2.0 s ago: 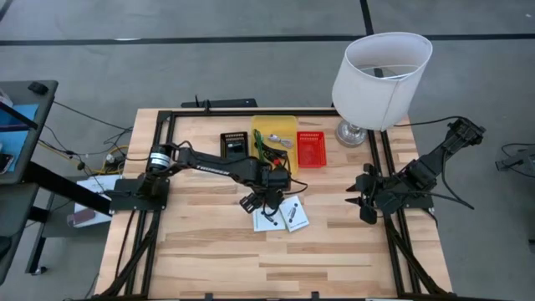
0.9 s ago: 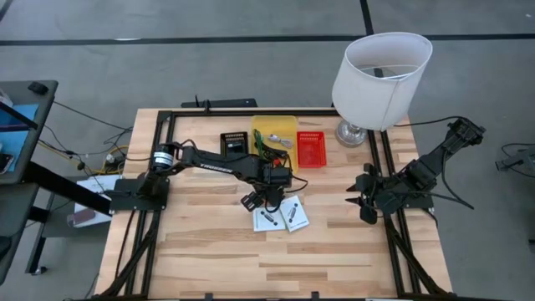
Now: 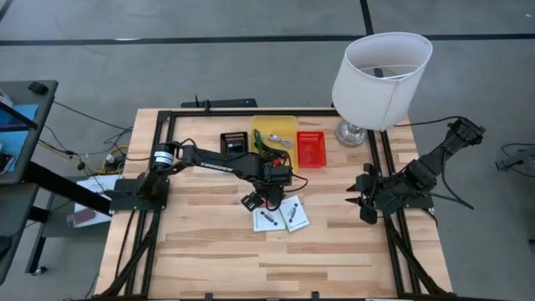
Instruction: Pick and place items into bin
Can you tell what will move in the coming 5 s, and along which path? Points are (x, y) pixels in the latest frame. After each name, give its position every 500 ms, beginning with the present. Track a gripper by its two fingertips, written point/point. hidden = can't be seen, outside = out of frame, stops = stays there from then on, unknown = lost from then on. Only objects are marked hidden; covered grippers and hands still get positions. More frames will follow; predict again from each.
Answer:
small pink and black item: hidden (266, 198) (266, 198) (264, 197) (262, 196) (255, 187) hidden hidden hidden (237, 156) (232, 157)
robot's left gripper: (274, 193)/(264, 202) (272, 195)/(263, 204) (271, 196)/(264, 204) (270, 193)/(264, 199) (260, 187)/(254, 194) (237, 181)/(232, 188) (235, 161)/(230, 170) (238, 134)/(237, 142) (237, 133)/(236, 141) (236, 134)/(236, 143) (226, 140)/(226, 150)

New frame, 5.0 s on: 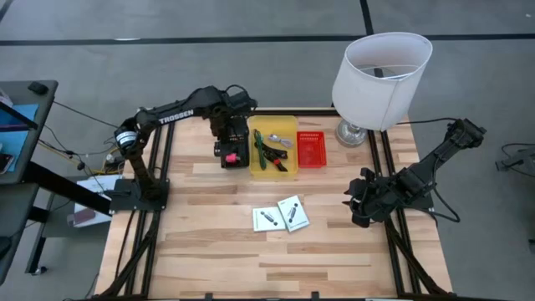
robot's left gripper: (226, 140)/(226, 150) (237, 125)/(238, 136) (229, 119)/(233, 131) (213, 132)/(216, 144) (214, 141)/(216, 153) (211, 147)/(213, 159) (209, 148)/(211, 160) (209, 150)/(210, 162) stops
robot's right gripper: (343, 202)/(344, 194) (335, 208)/(336, 200) (326, 214)/(326, 206) (314, 210)/(316, 202) (304, 222)/(307, 210) (298, 228)/(299, 218) (290, 234)/(291, 226) (293, 234)/(298, 219) (302, 254)/(306, 239) (289, 258)/(293, 243) (305, 224)/(310, 208)

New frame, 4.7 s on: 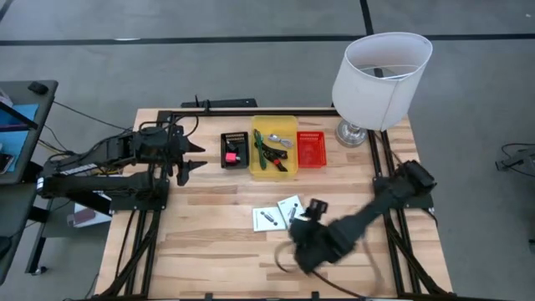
robot's right gripper: (295, 232)/(300, 216) (309, 226)/(315, 211) (305, 231)/(311, 217) (286, 250)/(292, 235) (284, 253)/(290, 238) (294, 243)/(298, 228) (293, 235)/(296, 221) (294, 235)/(296, 221) (296, 233)/(298, 219) (293, 231)/(296, 217) (291, 232)/(293, 218)

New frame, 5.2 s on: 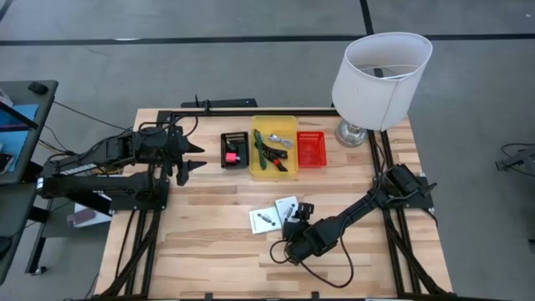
white product box: (266, 220) (265, 220) (262, 220) (262, 220) (261, 220) (261, 221) (260, 221) (259, 221) (259, 221) (259, 221) (253, 222)
robot's right gripper: (290, 231)/(293, 217) (290, 228)/(292, 219) (291, 224)/(291, 224) (291, 224)/(291, 224) (290, 225)/(291, 223) (289, 227)/(291, 222) (287, 228)/(289, 220) (290, 225)/(292, 217) (286, 224)/(287, 215) (286, 223)/(287, 216) (278, 224)/(278, 223)

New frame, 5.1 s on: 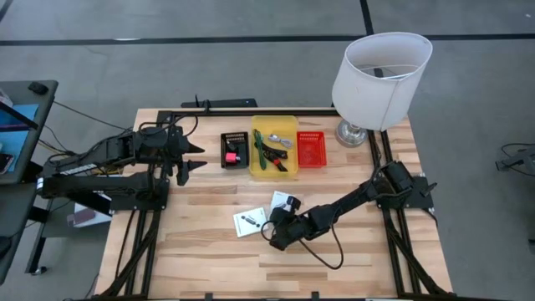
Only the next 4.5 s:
white product box: (280, 208) (304, 208) (310, 201) (311, 182) (319, 164) (317, 154) (314, 147) (312, 147) stops
robot's right gripper: (277, 226)/(278, 225) (293, 219)/(293, 219) (301, 212)/(301, 212) (302, 196)/(302, 196) (310, 175)/(310, 175) (311, 164)/(311, 164) (306, 155)/(306, 155) (306, 156)/(306, 156) (305, 159)/(305, 159) (306, 157)/(307, 153)

